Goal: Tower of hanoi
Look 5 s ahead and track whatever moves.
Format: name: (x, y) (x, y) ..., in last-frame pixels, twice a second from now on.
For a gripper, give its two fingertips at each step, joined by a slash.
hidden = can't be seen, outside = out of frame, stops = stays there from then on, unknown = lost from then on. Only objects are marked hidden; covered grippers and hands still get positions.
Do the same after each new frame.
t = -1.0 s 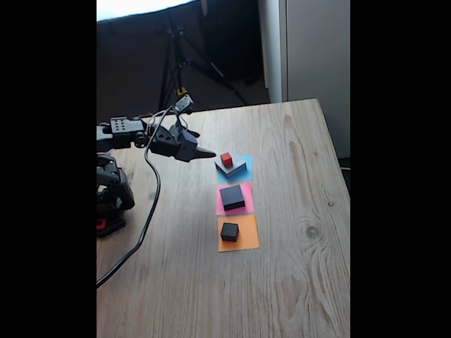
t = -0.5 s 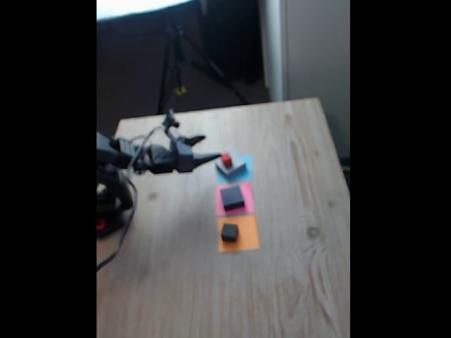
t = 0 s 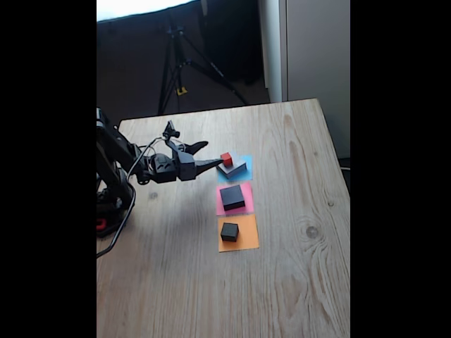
small red cube: (226, 160) (226, 160) (226, 160) (226, 160) (226, 160) (226, 160) (226, 160) (225, 160) (223, 155) (206, 132) (190, 111)
robot gripper: (223, 161)/(209, 143) (231, 162)/(215, 145) (232, 162)/(218, 147) (233, 162)/(221, 148) (234, 163)/(224, 150) (234, 163)/(226, 152) (233, 164)/(225, 154) (231, 165)/(224, 155) (229, 159)/(222, 150) (212, 139)/(204, 127) (195, 120)/(187, 106)

